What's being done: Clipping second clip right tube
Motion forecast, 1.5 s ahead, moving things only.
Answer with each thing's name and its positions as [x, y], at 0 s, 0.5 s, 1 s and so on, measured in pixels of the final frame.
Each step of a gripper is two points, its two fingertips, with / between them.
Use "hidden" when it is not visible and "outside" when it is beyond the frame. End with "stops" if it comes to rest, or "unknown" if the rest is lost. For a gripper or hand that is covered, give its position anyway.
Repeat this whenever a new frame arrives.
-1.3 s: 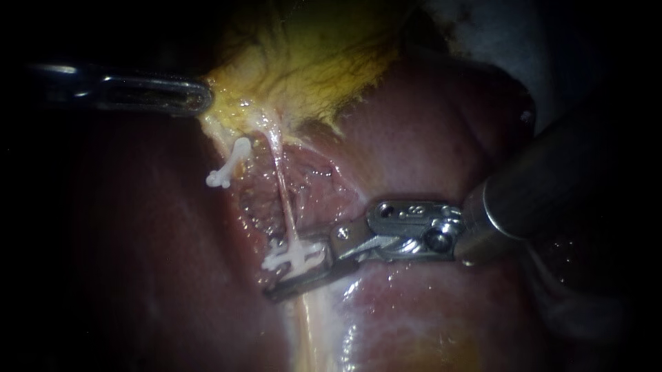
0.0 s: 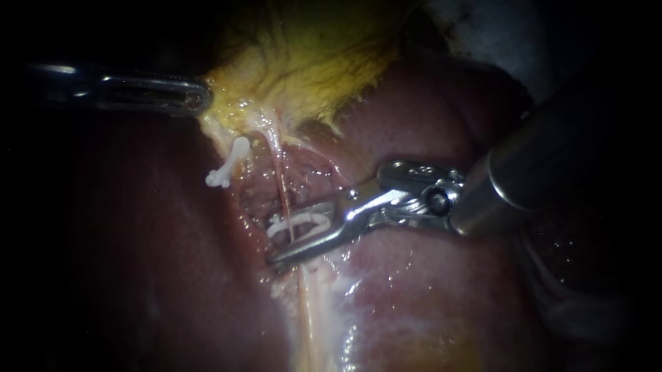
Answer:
white surgical clip: [299, 230] [286, 235] [275, 238] [270, 235]
right gripper: [273, 265]/[270, 224] [259, 268]/[254, 234] [245, 267]/[239, 241] [235, 252]/[233, 240]

